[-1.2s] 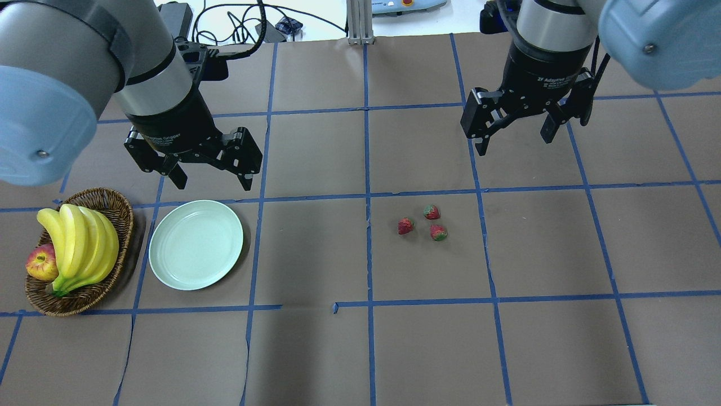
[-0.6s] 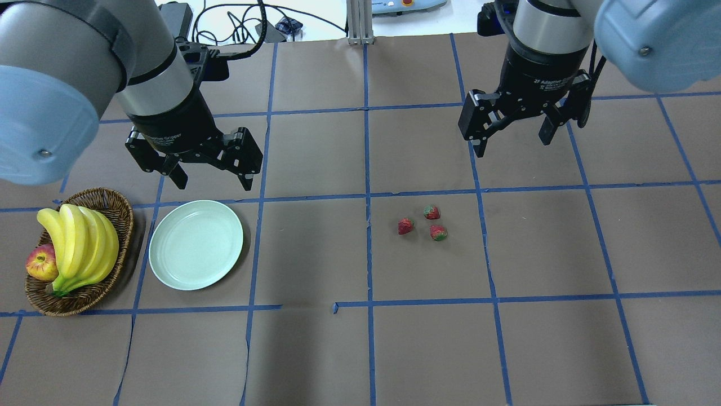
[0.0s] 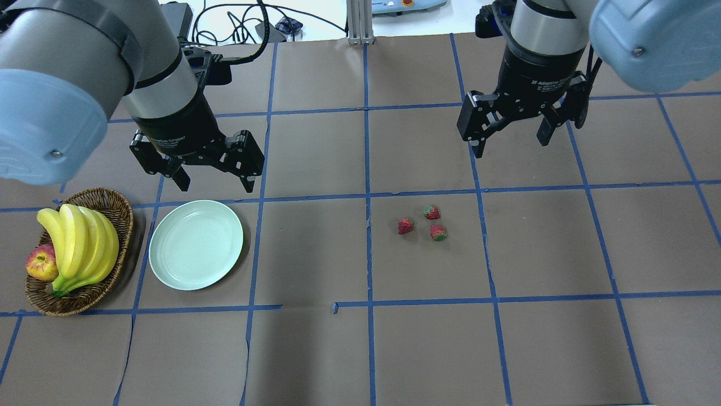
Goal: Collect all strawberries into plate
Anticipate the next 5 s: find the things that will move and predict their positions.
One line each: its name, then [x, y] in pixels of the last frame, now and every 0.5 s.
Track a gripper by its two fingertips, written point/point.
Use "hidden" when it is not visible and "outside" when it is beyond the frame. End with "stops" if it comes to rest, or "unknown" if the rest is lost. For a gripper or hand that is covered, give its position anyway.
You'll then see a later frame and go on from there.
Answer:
robot's left gripper: [190, 187]/[249, 187] [189, 186]/[248, 186] [187, 185]/[246, 185] [187, 187]/[245, 187] [189, 191]/[247, 191] [192, 199]/[249, 199] [192, 200]/[249, 200] [193, 200]/[250, 200] [194, 202]/[250, 201] [195, 205]/[251, 204] [196, 209]/[253, 208]
robot's right gripper: [478, 153]/[538, 142] [479, 155]/[539, 143] [480, 153]/[540, 141] [479, 153]/[538, 141] [476, 157]/[534, 145] [469, 165]/[525, 154] [444, 171]/[494, 163] [429, 197]/[472, 189] [419, 208]/[458, 200] [420, 212]/[453, 205] [420, 216]/[451, 209]

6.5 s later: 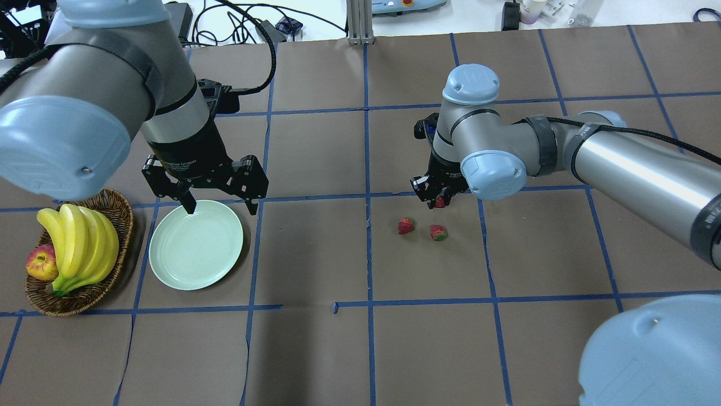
red strawberry: [438, 201] [420, 187] [381, 194] [350, 209] [337, 221] [339, 225] stops
robot's right gripper: [432, 205]/[445, 202] [418, 189]/[432, 185] [373, 196]/[388, 194] [341, 214]/[356, 212] [330, 226]/[344, 223] [324, 230]/[352, 224] [337, 212]/[378, 204] [399, 206]/[439, 193] [418, 235]/[453, 216] [423, 243]/[457, 224] [423, 241]/[454, 224]

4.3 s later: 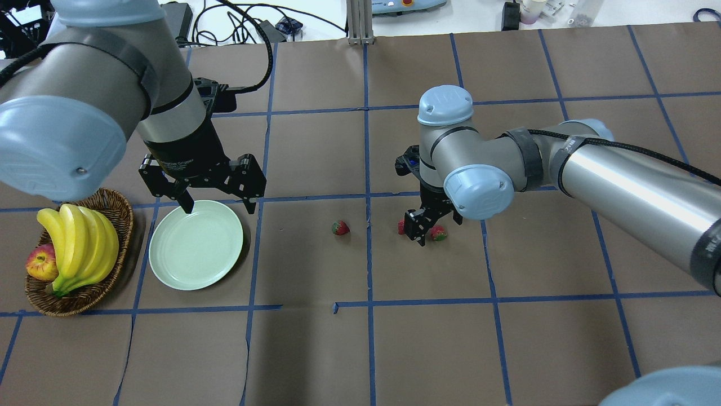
red strawberry: [438, 232] [438, 232] [438, 232] [441, 228] [424, 200] [391, 191] [372, 216] [354, 240] [350, 248] stops
robot's right gripper: [423, 241]/[457, 222] [423, 242]/[456, 224] [426, 239]/[451, 225] [435, 232]/[447, 225] [425, 198]/[438, 192] [375, 193]/[390, 189] [351, 228]/[364, 224] [346, 246]/[360, 242] [345, 251]/[359, 247] [334, 252]/[366, 244] [353, 241]/[394, 227]

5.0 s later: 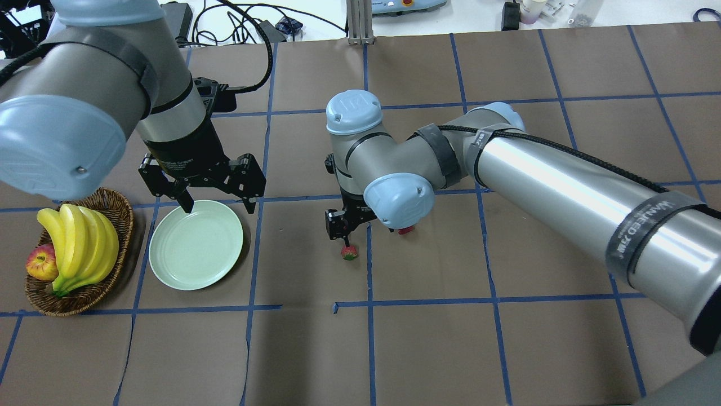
robot's right gripper: [351, 242]/[391, 229] [393, 221]/[431, 203] [397, 231]/[439, 223] [392, 238]/[432, 232] [396, 235]/[426, 230] [408, 232]/[414, 231] [408, 219]/[408, 219] [397, 222]/[420, 219] [385, 216]/[425, 210] [389, 225]/[426, 220] [393, 226]/[423, 222]

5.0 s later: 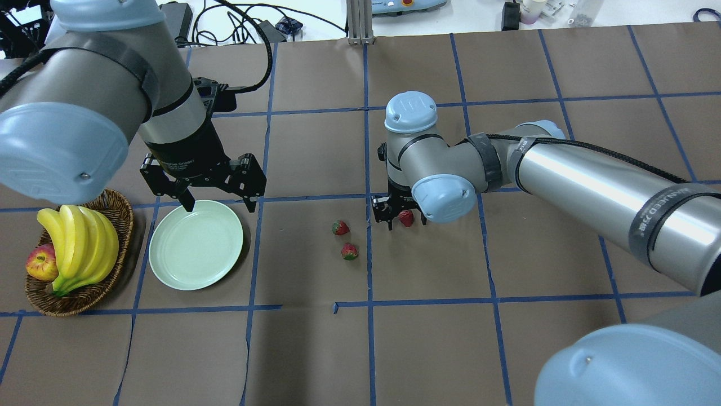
red strawberry: [407, 218] [408, 216] [405, 201] [394, 180] [358, 198] [330, 222] [323, 235] [318, 244] [307, 247] stops
robot's left gripper: [195, 207]/[251, 207] [195, 207]/[251, 207] [188, 202]/[245, 201] [165, 191]/[223, 189] [142, 187]/[203, 189] [143, 189]/[204, 191] [147, 190]/[206, 191] [146, 191]/[206, 192] [149, 190]/[209, 191] [157, 192]/[216, 192] [202, 190]/[256, 188]
robot's right gripper: [392, 226]/[423, 222] [401, 225]/[416, 222] [400, 213]/[413, 211] [388, 188]/[402, 186] [352, 208]/[367, 205] [325, 231]/[340, 228] [317, 243]/[331, 240] [307, 244]/[338, 238] [316, 226]/[359, 218] [408, 191]/[456, 179] [477, 155]/[530, 145]

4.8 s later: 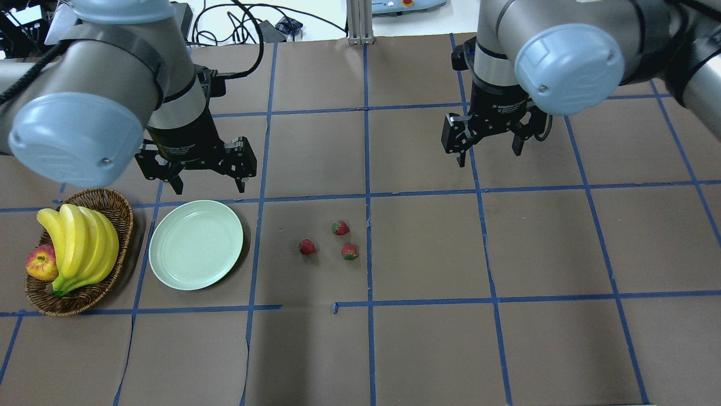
red strawberry: [306, 247] [306, 247] [306, 247] [306, 247] [306, 247] [306, 247] [306, 247] [306, 247] [306, 241] [288, 221] [229, 197]
robot's left gripper: [184, 190]/[240, 188] [236, 191]/[287, 188] [267, 206]/[313, 200] [274, 222]/[318, 214] [280, 231]/[321, 220] [286, 243]/[325, 229] [290, 252]/[327, 238] [293, 260]/[323, 248] [302, 252]/[315, 247] [287, 232]/[301, 228] [224, 202]/[240, 201]
robot's right gripper: [462, 164]/[513, 153] [495, 147]/[550, 136] [497, 143]/[552, 134] [495, 141]/[551, 133] [492, 144]/[547, 136] [491, 148]/[545, 140] [490, 155]/[544, 147] stops

